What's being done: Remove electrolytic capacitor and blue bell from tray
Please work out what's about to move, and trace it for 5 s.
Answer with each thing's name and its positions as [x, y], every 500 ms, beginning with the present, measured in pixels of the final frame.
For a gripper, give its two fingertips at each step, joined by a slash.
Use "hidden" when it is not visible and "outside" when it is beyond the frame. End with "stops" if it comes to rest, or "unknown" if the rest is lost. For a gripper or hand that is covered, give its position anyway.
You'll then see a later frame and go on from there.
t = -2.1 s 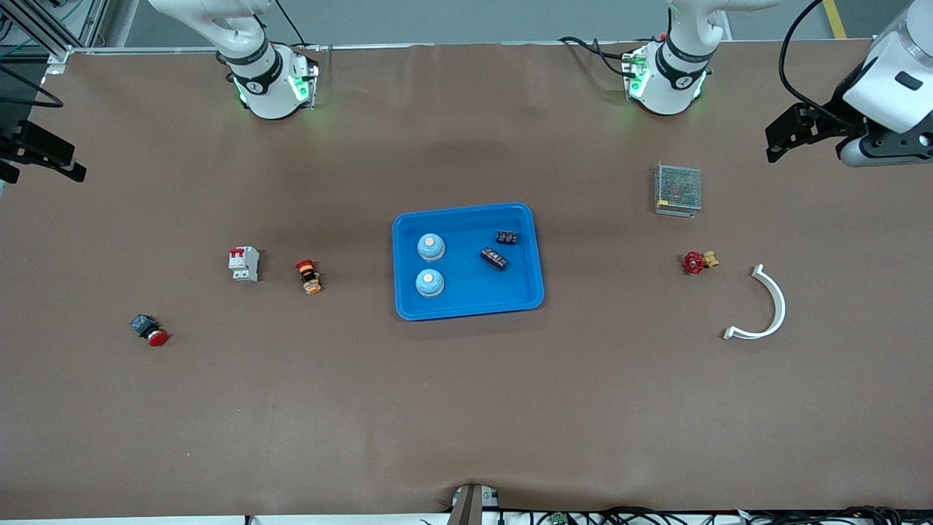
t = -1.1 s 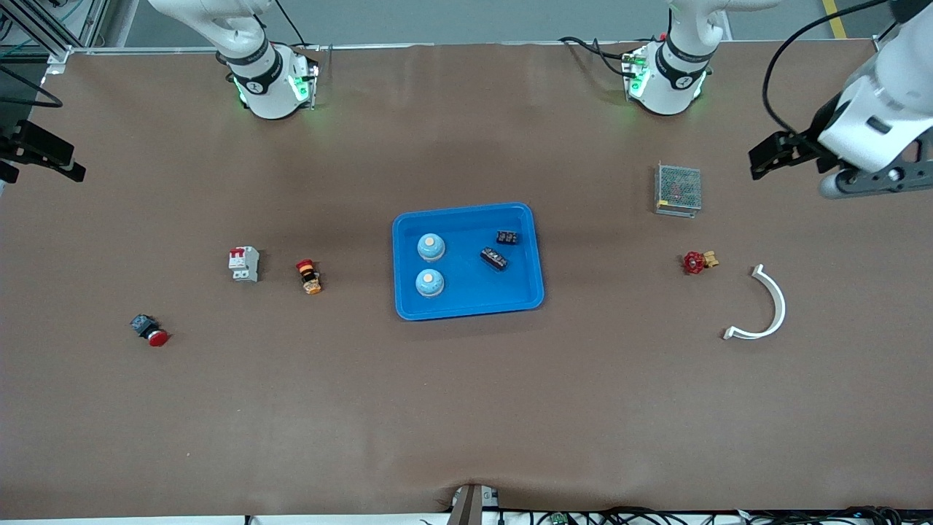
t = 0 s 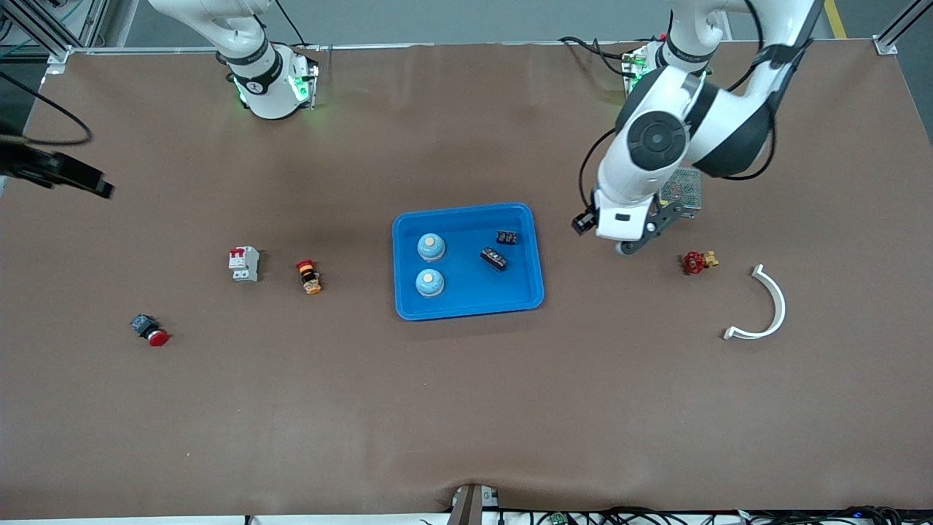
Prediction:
light blue bell: [430, 246] [430, 246] [430, 246] [430, 246] [430, 246] [430, 246] [430, 247] [429, 247] [423, 236] [360, 232] [277, 241]
short black capacitor: [507, 238] [507, 238] [507, 238] [507, 238] [507, 238] hidden hidden hidden hidden [672, 238] [670, 239]
robot's left gripper: [585, 227]/[612, 206] [539, 240]/[556, 215] [517, 247]/[529, 220] [505, 248]/[512, 222] [504, 245]/[509, 227] [503, 254]/[506, 241] [541, 259]/[547, 246] [612, 253]/[619, 241] [643, 242]/[652, 231] [664, 233]/[674, 224] [666, 240]/[676, 231]
robot's right gripper: [57, 183]/[110, 192] [227, 223]/[267, 243] [310, 247]/[325, 284] [374, 252]/[380, 288] [404, 234]/[410, 269] [426, 221]/[432, 254] [427, 227]/[432, 260] [433, 240]/[437, 264] [425, 220]/[434, 244] [361, 215]/[382, 236] [253, 224]/[280, 237]

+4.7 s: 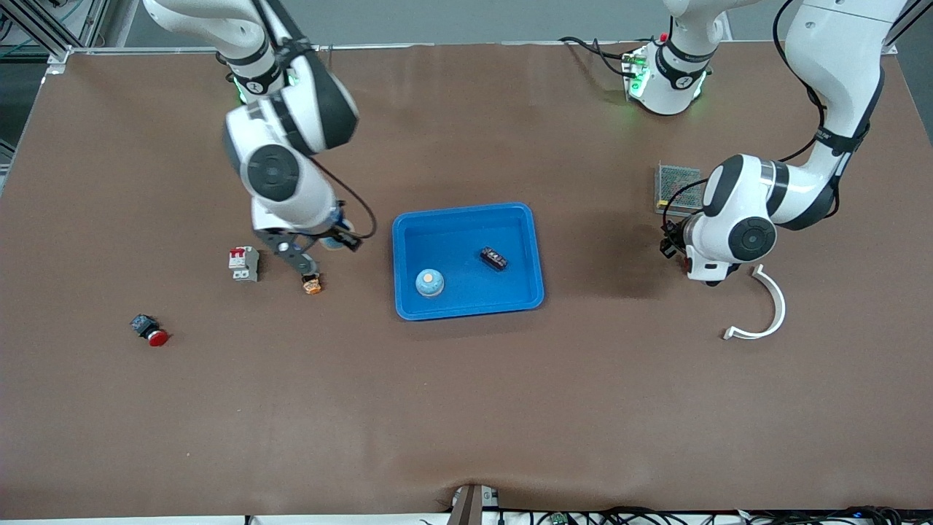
light blue bell: [332, 236] [240, 243] [173, 251] [169, 269] [180, 289] [189, 310] [192, 318] stops
robot's left gripper: [668, 236]/[678, 227] [665, 243]/[675, 235] [662, 253]/[681, 236] [656, 269]/[683, 241] [608, 272]/[630, 239] [537, 271]/[555, 236] [500, 270]/[513, 238] [488, 267]/[499, 243] [490, 265]/[495, 253] [492, 280]/[497, 268] [537, 285]/[542, 271]
robot's right gripper: [324, 223]/[348, 241] [223, 227]/[250, 238] [154, 247]/[182, 253] [165, 262]/[190, 270] [166, 286]/[190, 294] [179, 309]/[202, 317] [183, 313]/[209, 323] [178, 305]/[206, 324] [229, 305]/[248, 336] [317, 293]/[324, 330] [381, 264]/[385, 302]

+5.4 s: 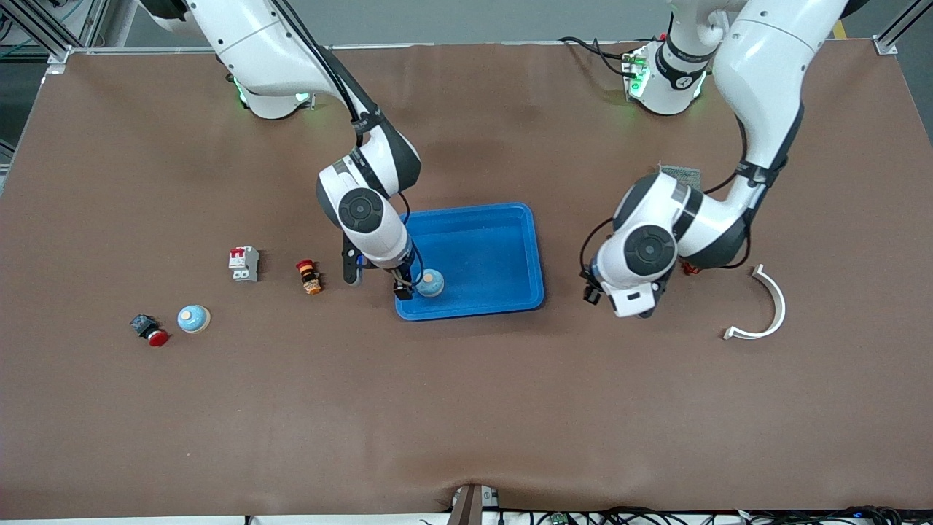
light blue bell: [429, 283] [429, 283] [429, 283] [429, 283] [428, 283] [414, 290] [354, 310] [307, 314] [279, 310] [265, 309] [258, 308]
robot's left gripper: [589, 283]/[595, 270] [649, 292]/[656, 280] [682, 292]/[691, 282] [688, 294]/[698, 285] [689, 297]/[700, 288] [687, 309]/[714, 287] [686, 308]/[722, 283] [701, 302]/[743, 278] [706, 289]/[755, 269] [715, 258]/[771, 244] [781, 209]/[845, 200]
robot's right gripper: [407, 253]/[410, 290] [418, 260]/[419, 296] [426, 263]/[427, 299] [425, 266]/[427, 298] [429, 275]/[431, 301] [405, 276]/[414, 302] [335, 303]/[349, 328] [290, 311]/[307, 331] [266, 306]/[283, 323] [245, 306]/[262, 323] [245, 303]/[263, 319]

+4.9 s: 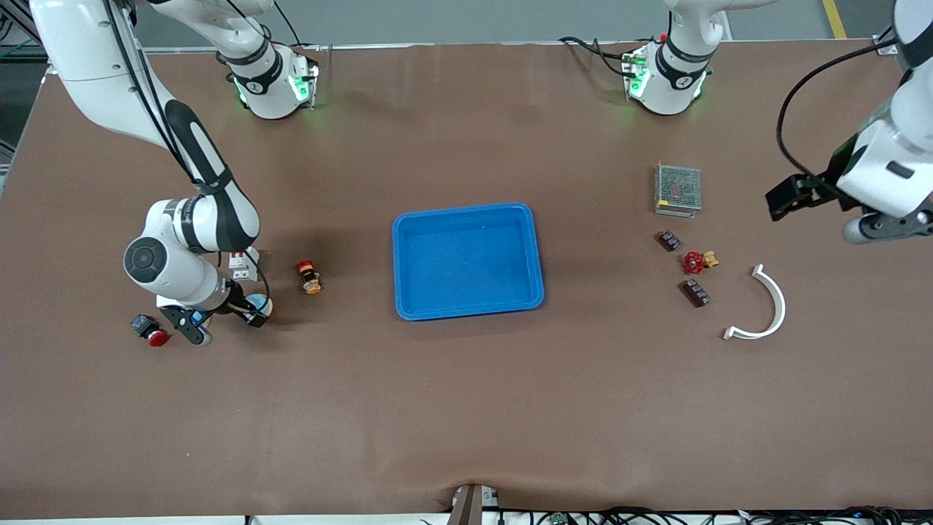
robot's left gripper: [773, 217]/[835, 207] [795, 182]/[862, 173] [792, 173]/[856, 165] [785, 171]/[849, 164] [775, 170]/[840, 165] [777, 163]/[841, 158] [778, 160]/[844, 155] stops
robot's right gripper: [244, 303]/[262, 319] [245, 300]/[265, 320] [225, 293]/[252, 320] [155, 307]/[192, 328] [94, 300]/[142, 311] [47, 264]/[109, 266] [25, 217]/[95, 219] [26, 204]/[96, 206] [52, 201]/[113, 200] [63, 200]/[124, 198] [80, 201]/[138, 199]

